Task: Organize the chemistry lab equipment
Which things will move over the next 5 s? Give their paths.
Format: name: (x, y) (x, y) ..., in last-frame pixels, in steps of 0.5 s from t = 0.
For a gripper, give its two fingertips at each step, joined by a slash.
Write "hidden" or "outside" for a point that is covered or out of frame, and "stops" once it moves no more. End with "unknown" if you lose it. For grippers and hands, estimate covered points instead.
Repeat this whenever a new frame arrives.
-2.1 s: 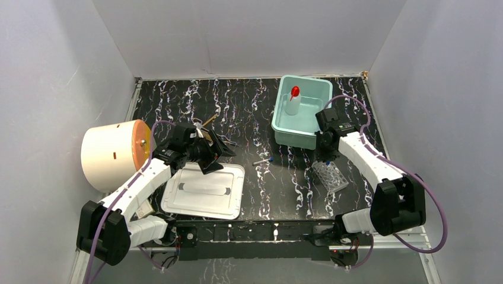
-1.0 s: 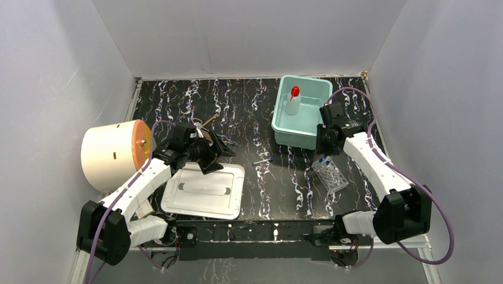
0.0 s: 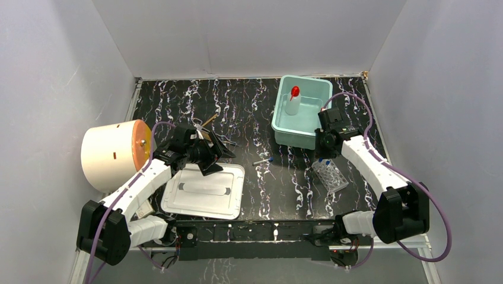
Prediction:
blue-capped test tube: (263, 162) (263, 162) (263, 162) (263, 162) (263, 162) (263, 162) (263, 162) hidden hidden (240, 139) (235, 137)
robot's left gripper: (223, 167)/(234, 156) (223, 168)/(234, 156) (222, 168)/(234, 157) (213, 163)/(226, 153) (205, 164)/(219, 153) (197, 160)/(212, 151) (200, 162)/(215, 152) (202, 163)/(217, 153) (208, 167)/(222, 157) (225, 156)/(232, 150) (227, 154)/(232, 149)
robot's right gripper: (316, 156)/(322, 157) (315, 157)/(321, 158) (314, 146)/(323, 146) (277, 154)/(288, 153) (258, 155)/(273, 156) (253, 157)/(269, 158) (259, 162)/(267, 162) (257, 163)/(260, 163) (251, 158)/(255, 158) (236, 145)/(239, 146) (235, 140)/(238, 141)

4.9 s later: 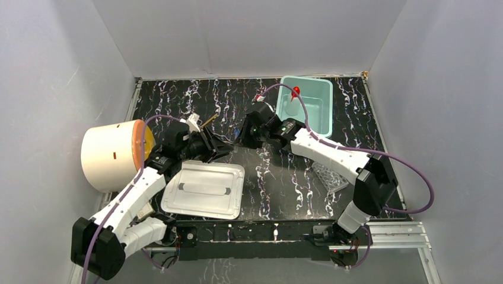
blue-capped test tube: (236, 137) (234, 138) (233, 137) (232, 138) (234, 139) (237, 141) (239, 142) (241, 143) (244, 143) (280, 152) hidden
robot's left gripper: (229, 152)/(232, 149) (231, 155)/(236, 151) (234, 149)/(236, 147) (236, 149)/(237, 149) (236, 152)/(237, 152) (237, 153)/(237, 153) (237, 155)/(238, 155) (238, 156)/(239, 156) (234, 152)/(241, 157) stops
robot's right gripper: (235, 142)/(238, 143) (232, 140)/(235, 141) (232, 142)/(235, 143) (230, 142)/(234, 143) (233, 132)/(245, 136) (233, 137)/(238, 139) (238, 133)/(243, 136) (239, 136)/(241, 137) (243, 134)/(246, 136) (288, 147)/(291, 147) (314, 149)/(318, 150)

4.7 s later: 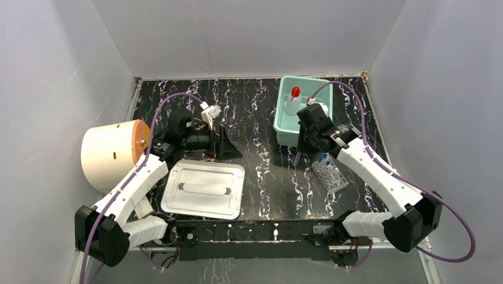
robot's right gripper: (297, 147)/(301, 148) (316, 152)/(320, 153) (323, 156)/(326, 158) (327, 158)/(331, 159) (328, 159)/(332, 161) (327, 156)/(330, 158) (326, 157)/(329, 159) (325, 160)/(328, 161) stops

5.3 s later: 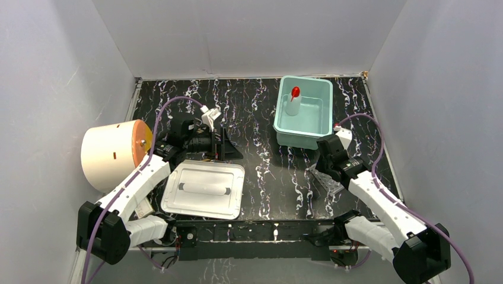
robot's right gripper: (320, 163)/(325, 165) (320, 164)/(325, 166) (323, 157)/(327, 158) (324, 160)/(326, 160) (322, 159)/(324, 160) (321, 161)/(323, 161) (323, 163)/(324, 164) (324, 158)/(328, 159) (332, 161)/(334, 162) (333, 171)/(333, 171) (329, 173)/(331, 174)

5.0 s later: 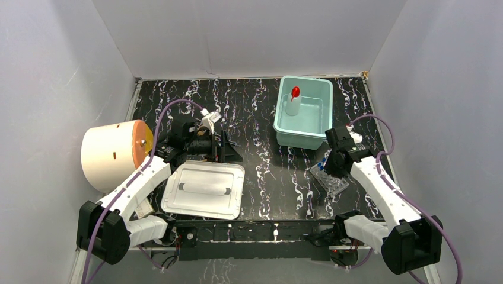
robot's right gripper: (329, 173)/(332, 174) (328, 169)/(330, 170) (328, 166)/(330, 167) (331, 161)/(338, 163) (331, 160)/(337, 163) (328, 161)/(330, 162) (326, 163)/(328, 164) (329, 161)/(333, 163) (325, 168)/(332, 173) (325, 168)/(330, 171) (324, 166)/(328, 169)

